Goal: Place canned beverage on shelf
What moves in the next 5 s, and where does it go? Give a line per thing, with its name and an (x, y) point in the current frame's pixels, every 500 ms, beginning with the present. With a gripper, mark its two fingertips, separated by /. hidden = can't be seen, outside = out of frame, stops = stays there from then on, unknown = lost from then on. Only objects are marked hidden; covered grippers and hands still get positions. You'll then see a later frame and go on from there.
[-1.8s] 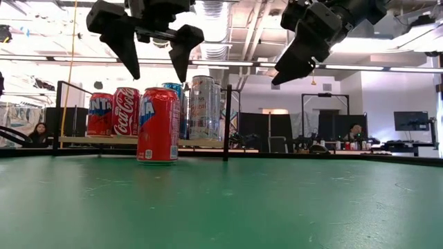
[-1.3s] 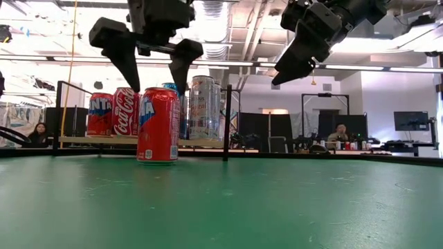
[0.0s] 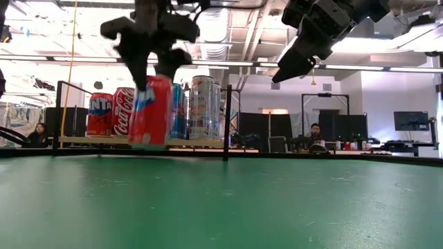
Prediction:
red Fanta can: (151, 113) (121, 105) (90, 98) (85, 100) (85, 105) (85, 110) stops
robot's left gripper: (167, 99)/(146, 95) (124, 80)/(111, 70) (89, 81)/(92, 80) (88, 85)/(90, 86) (92, 89)/(93, 89) (89, 97)/(90, 98) (92, 97)/(92, 98) (91, 96)/(91, 98) (93, 97)/(92, 99) (92, 96)/(92, 99) (92, 90)/(92, 93)
robot's right gripper: (278, 66)/(273, 81) (276, 64)/(269, 77) (273, 60)/(266, 73) stops

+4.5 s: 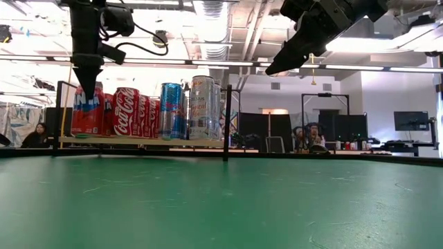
robot's left gripper: (92, 96)/(92, 99) (92, 90)/(92, 93) (108, 60)/(114, 58) (164, 3)/outside (156, 18)/(154, 10) outside (126, 0)/(126, 0) stops
robot's right gripper: (273, 61)/(266, 73) (274, 61)/(266, 73) (273, 60)/(266, 73) (263, 33)/(258, 51) (235, 35)/(240, 49) (225, 80)/(225, 80) (224, 86)/(224, 86) (223, 85)/(223, 85) (223, 85)/(223, 85) (218, 90)/(218, 90) (217, 86)/(217, 87)

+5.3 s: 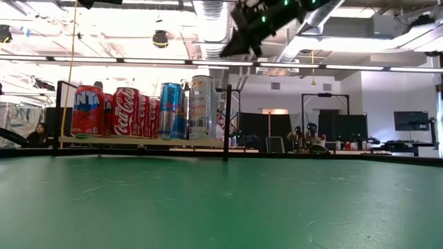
robot's left gripper: (126, 2)/(126, 2) outside outside (112, 33)/(112, 33) (113, 62)/(113, 62) (113, 73)/(113, 73) stops
robot's right gripper: (219, 57)/(219, 57) (204, 0)/(204, 1) outside (292, 32)/(292, 33) (313, 66)/(313, 66) (321, 76)/(321, 76) (341, 72)/(341, 72) stops

